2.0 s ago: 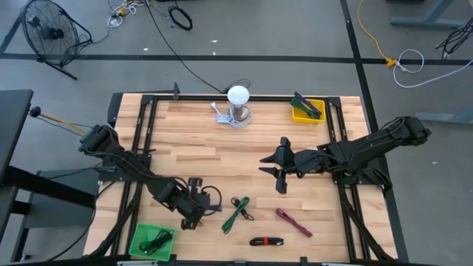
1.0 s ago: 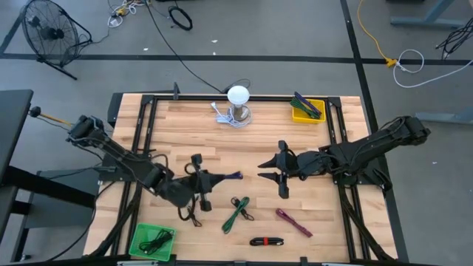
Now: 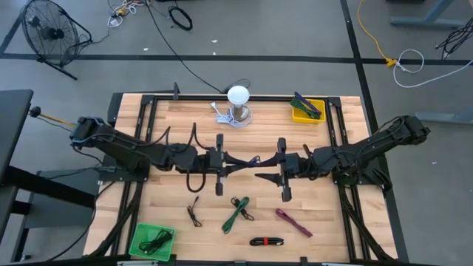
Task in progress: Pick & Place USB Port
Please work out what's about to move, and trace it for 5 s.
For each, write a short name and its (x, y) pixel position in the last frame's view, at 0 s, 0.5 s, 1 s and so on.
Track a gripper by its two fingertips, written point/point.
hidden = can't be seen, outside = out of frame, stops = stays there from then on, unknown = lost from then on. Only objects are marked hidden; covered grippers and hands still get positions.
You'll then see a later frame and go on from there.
purple bundled cable: (246, 165) (250, 163) (248, 164) (250, 166) (251, 163) (270, 149) (295, 123) (307, 107) (311, 107) hidden hidden
robot's left gripper: (248, 164)/(248, 165) (252, 162)/(252, 163) (250, 164)/(250, 165) (251, 166)/(251, 167) (251, 165)/(251, 169) (247, 169)/(247, 173) (238, 186)/(238, 191) (236, 193)/(235, 198) stops
robot's right gripper: (255, 174)/(254, 166) (255, 172)/(255, 164) (254, 170)/(254, 162) (254, 168)/(254, 160) (255, 157)/(255, 157) (273, 146)/(273, 146) (296, 121)/(296, 121) (309, 105)/(309, 105) (312, 102)/(313, 102) (315, 104)/(315, 103) (313, 100)/(313, 100)

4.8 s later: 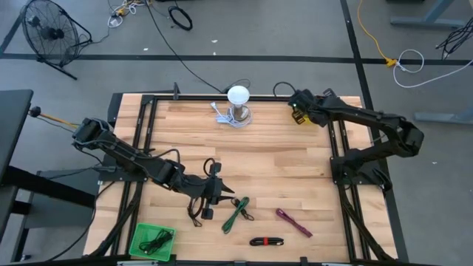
robot's right gripper: (313, 102)/(313, 102) (313, 99)/(313, 99) (308, 104)/(309, 103) (307, 103)/(309, 102) (306, 102)/(312, 99) (273, 126)/(276, 122) (264, 171)/(265, 166) (277, 208)/(277, 202) (294, 221)/(295, 215) (301, 225)/(303, 220) (298, 225)/(300, 220)

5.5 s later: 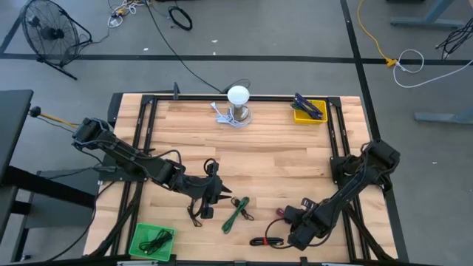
maroon bundled cable: (293, 222) (294, 222) (295, 223) (292, 215) (282, 186) (282, 152) (297, 129) (317, 115) (323, 109) (318, 108) (314, 103)
robot's right gripper: (294, 227)/(296, 221) (294, 222)/(295, 218) (298, 221)/(298, 221) (296, 213)/(296, 213) (277, 188)/(278, 187) (281, 150)/(281, 150) (294, 130)/(294, 130) (317, 117)/(317, 117) (325, 111)/(326, 111) (315, 115)/(315, 114) (314, 106)/(315, 106)

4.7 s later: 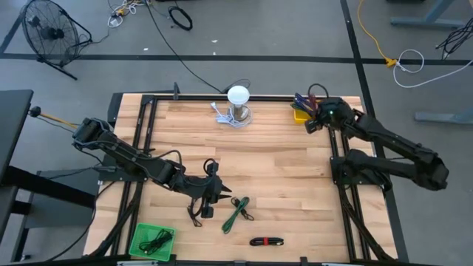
robot's left gripper: (232, 192)/(231, 197) (232, 190)/(231, 194) (233, 187)/(232, 192) (233, 186)/(233, 190) (233, 186)/(233, 190) (233, 186)/(233, 190) (234, 181)/(234, 185) (235, 179)/(234, 184) (220, 192)/(219, 197) (199, 213)/(197, 217) (192, 215)/(190, 219)
robot's right gripper: (314, 112)/(315, 112) (312, 102)/(312, 102) (312, 100)/(313, 100) (311, 103)/(312, 102) (309, 103)/(314, 99) (301, 99)/(305, 96) (278, 114)/(280, 110) (259, 151)/(258, 146) (262, 189)/(259, 184) (263, 205)/(260, 198) (265, 210)/(262, 204)

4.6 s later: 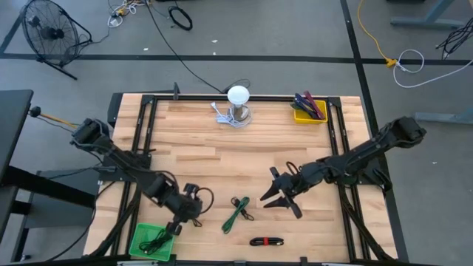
robot's left gripper: (196, 215)/(194, 219) (193, 215)/(191, 219) (196, 211)/(192, 221) (197, 214)/(193, 222) (198, 215)/(197, 216) (187, 239)/(186, 241) (152, 240)/(152, 242) (151, 240)/(152, 243) (154, 238)/(156, 243) (146, 241)/(147, 243) (147, 234)/(151, 242)

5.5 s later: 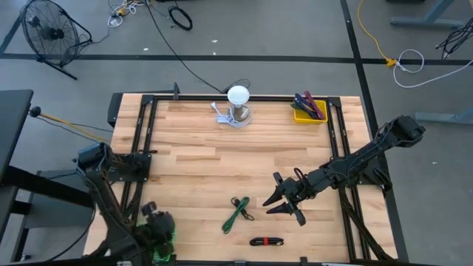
green bundled cable: (236, 215) (236, 215) (236, 215) (236, 214) (235, 208) (234, 203) (236, 199) (247, 201) (257, 204) (264, 203) (265, 198)
robot's left gripper: (170, 219)/(173, 228) (209, 211)/(212, 220) (229, 209)/(233, 217) (234, 211)/(237, 219) (235, 215)/(236, 217) (232, 212)/(232, 213) (230, 196)/(230, 197) (246, 203)/(246, 204) (256, 206)/(256, 208) (262, 202)/(262, 204) (261, 197)/(261, 199)
robot's right gripper: (266, 213)/(263, 207) (266, 213)/(263, 207) (267, 213)/(264, 207) (266, 213)/(263, 206) (266, 213)/(263, 206) (266, 213)/(264, 206) (266, 213)/(264, 206) (266, 213)/(263, 206) (266, 213)/(263, 206) (263, 205)/(261, 198) (270, 204)/(268, 197)

